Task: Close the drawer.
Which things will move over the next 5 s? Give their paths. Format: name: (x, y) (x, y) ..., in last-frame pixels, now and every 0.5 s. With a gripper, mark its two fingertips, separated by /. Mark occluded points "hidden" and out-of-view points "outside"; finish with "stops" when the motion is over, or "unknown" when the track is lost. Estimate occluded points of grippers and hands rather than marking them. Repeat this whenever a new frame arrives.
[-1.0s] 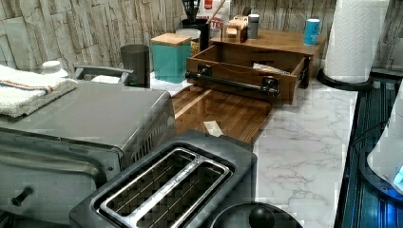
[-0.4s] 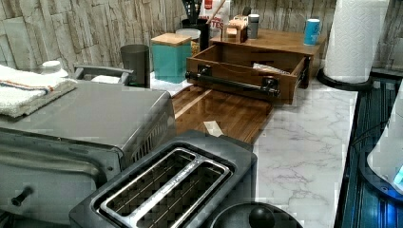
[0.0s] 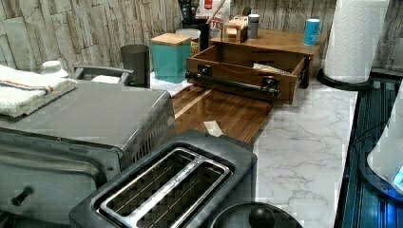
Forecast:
wooden drawer with black bar handle: (247, 71) (247, 71) (247, 71) (247, 71) (247, 71) (248, 71) (252, 67) (260, 61) (263, 58) stops
black robot gripper: (187, 30)/(190, 29) (190, 47)/(193, 45) (193, 64)/(196, 62) (196, 84)/(199, 82) (201, 96)/(204, 94) (212, 93)/(214, 91) (222, 86)/(225, 84) (234, 75)/(236, 73) (239, 71)/(241, 69) stops

